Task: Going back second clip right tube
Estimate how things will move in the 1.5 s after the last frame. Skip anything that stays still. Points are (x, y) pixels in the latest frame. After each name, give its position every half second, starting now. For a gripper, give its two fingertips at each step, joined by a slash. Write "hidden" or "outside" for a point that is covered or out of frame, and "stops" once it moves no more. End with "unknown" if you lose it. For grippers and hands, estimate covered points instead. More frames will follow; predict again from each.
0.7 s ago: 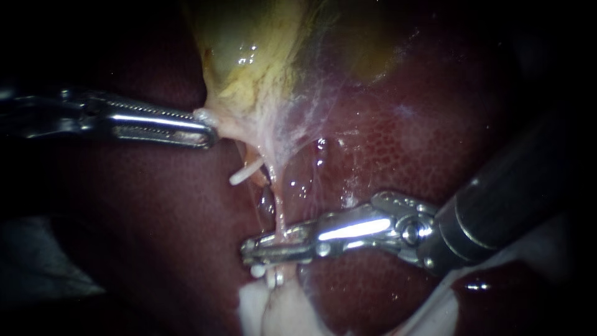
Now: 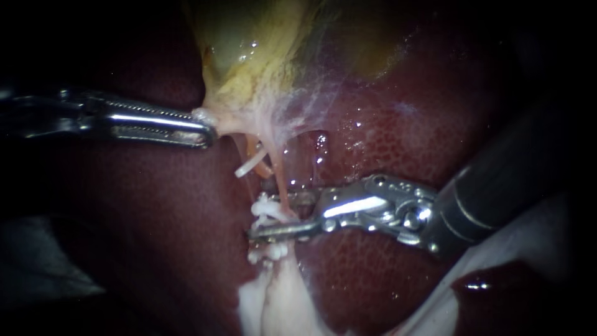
right gripper: (263, 198)/(250, 236) (282, 181)/(268, 219) (355, 160)/(352, 217) (372, 165)/(369, 225)

